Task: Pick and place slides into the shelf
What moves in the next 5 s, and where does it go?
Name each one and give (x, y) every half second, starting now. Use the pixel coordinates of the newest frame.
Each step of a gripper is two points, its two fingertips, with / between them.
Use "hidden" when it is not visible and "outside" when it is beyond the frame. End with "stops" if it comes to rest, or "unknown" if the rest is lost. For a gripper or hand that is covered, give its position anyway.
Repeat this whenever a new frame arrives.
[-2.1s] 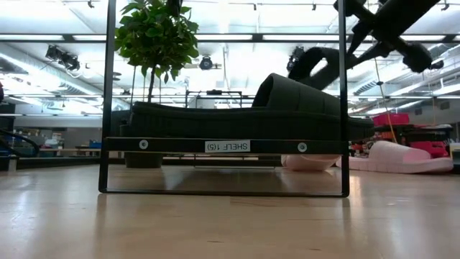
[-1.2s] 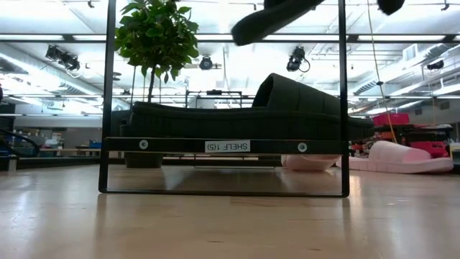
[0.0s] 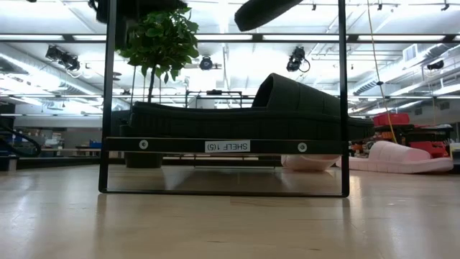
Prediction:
black slide sandal: (276, 2) (255, 2) (235, 2) (214, 1) (208, 1) (222, 1) (241, 1) (243, 56) (236, 79) (230, 92) (243, 98)
robot's left gripper: (186, 7)/outside (195, 19)/outside (199, 21)/outside (202, 14)/outside (202, 3)/outside (203, 1)/outside (203, 9)/outside (190, 63)/(193, 54) (177, 89)/(181, 81) (177, 89)/(181, 81) (193, 96)/(197, 88)

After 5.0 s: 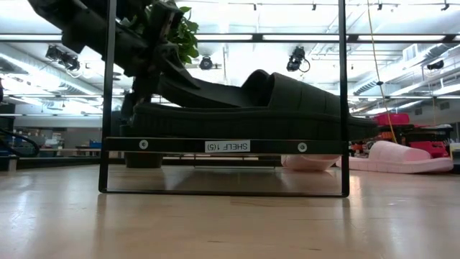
black slide sandal: (243, 98) (243, 101) (242, 108) (241, 111) (241, 115) (241, 119) stops
robot's left gripper: (193, 96)/(197, 88) (192, 101)/(196, 93) (191, 119)/(196, 110) (188, 123)/(195, 109) (186, 125)/(196, 108) (179, 137)/(193, 116) (171, 143)/(186, 121) (173, 129)/(186, 105) (173, 116)/(184, 92) (186, 33)/(186, 5) outside
robot's right gripper: outside outside outside outside outside outside outside (293, 4)/(306, 18) (301, 32)/(315, 43) (313, 63)/(326, 72) (338, 96)/(355, 101)

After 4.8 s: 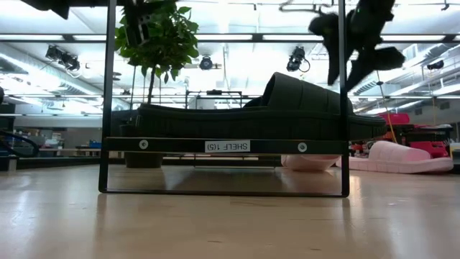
robot's left gripper: outside outside (178, 10)/outside (179, 23)/(179, 5) (179, 25)/(180, 8) (179, 25)/(180, 8) (179, 25)/(180, 8) (179, 25)/(180, 8) (179, 24)/(179, 7) (179, 24)/(179, 7) (178, 28)/(179, 11)
robot's right gripper: (330, 86)/(345, 93) (337, 99)/(355, 103) (340, 104)/(355, 107) (349, 105)/(356, 110) (351, 107)/(357, 110) (370, 123)/(382, 122) (373, 127)/(383, 126) (375, 128)/(389, 127) (393, 119)/(405, 119) outside/(459, 121) (452, 130)/(438, 131)

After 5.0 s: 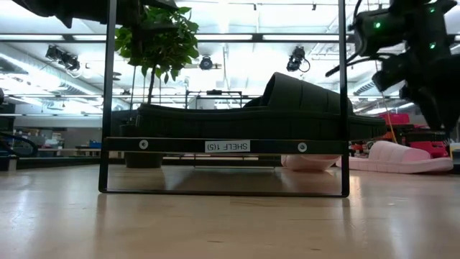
pink slide sandal: (395, 159) (395, 159) (392, 159) (385, 159) (394, 153) (403, 147) (388, 131) (337, 98) (290, 71) (257, 68) (242, 77)
robot's left gripper: (178, 28)/(179, 11) (178, 29)/(179, 12) (178, 30)/(179, 14) (178, 31)/(179, 14) (178, 31)/(179, 14) (177, 33)/(179, 16) (177, 33)/(179, 17) (177, 32)/(178, 16) (157, 10)/outside (136, 7)/outside (134, 18)/(131, 4)
robot's right gripper: (452, 130)/(438, 131) (449, 154)/(442, 148) (440, 168)/(436, 159) (437, 176)/(436, 167) (444, 177)/(444, 175) (442, 158)/(443, 158) (392, 100)/(394, 101) (329, 40)/(331, 41) (265, 30)/(266, 31) (227, 29)/(228, 30) (216, 36)/(217, 37)

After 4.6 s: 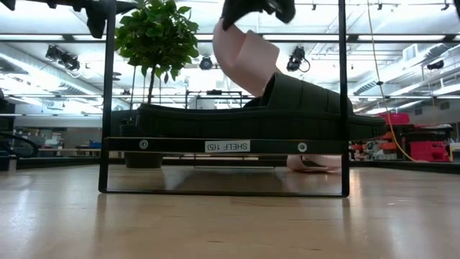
pink slide sandal: (251, 68) (240, 80) (228, 92) (219, 102) (219, 105) (219, 108) (219, 110) (218, 110) (217, 112) hidden hidden
robot's left gripper: (135, 9)/outside (133, 19)/(130, 5) (132, 24)/(129, 11) (132, 27)/(129, 14) (131, 28)/(128, 15) (131, 28)/(128, 15) (131, 28)/(129, 15) (131, 28)/(129, 15) (131, 28)/(129, 15) (130, 31)/(128, 18) (127, 39)/(125, 26)
robot's right gripper: (222, 25)/(224, 26) (211, 43)/(212, 43) (189, 64)/(190, 64) (181, 81)/(182, 82) (178, 81)/(183, 84) (180, 82)/(183, 84) (181, 97)/(183, 99) (175, 94)/(184, 100) (174, 93)/(184, 100) (179, 96)/(190, 103) (223, 98)/(234, 102)

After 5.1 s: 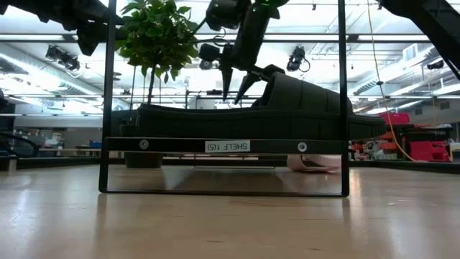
black slide sandal: (245, 121) (245, 121) (245, 121) (243, 121) (239, 121) (236, 121) stops
black slide sandal: (262, 114) (262, 114) (262, 114) (259, 114) (254, 114) (251, 114) stops
black metal shelf: (226, 115) (226, 115) (226, 115) (222, 115) (217, 115) (213, 115) stops
robot's right gripper: (225, 100)/(235, 103) (226, 110)/(236, 114) (210, 121)/(220, 127) (218, 106)/(219, 106) (216, 115)/(217, 115) (211, 115)/(211, 116) (211, 117)/(213, 118) (208, 113)/(218, 120) (223, 93)/(233, 99) (299, 94)/(310, 97) (326, 115)/(340, 123)

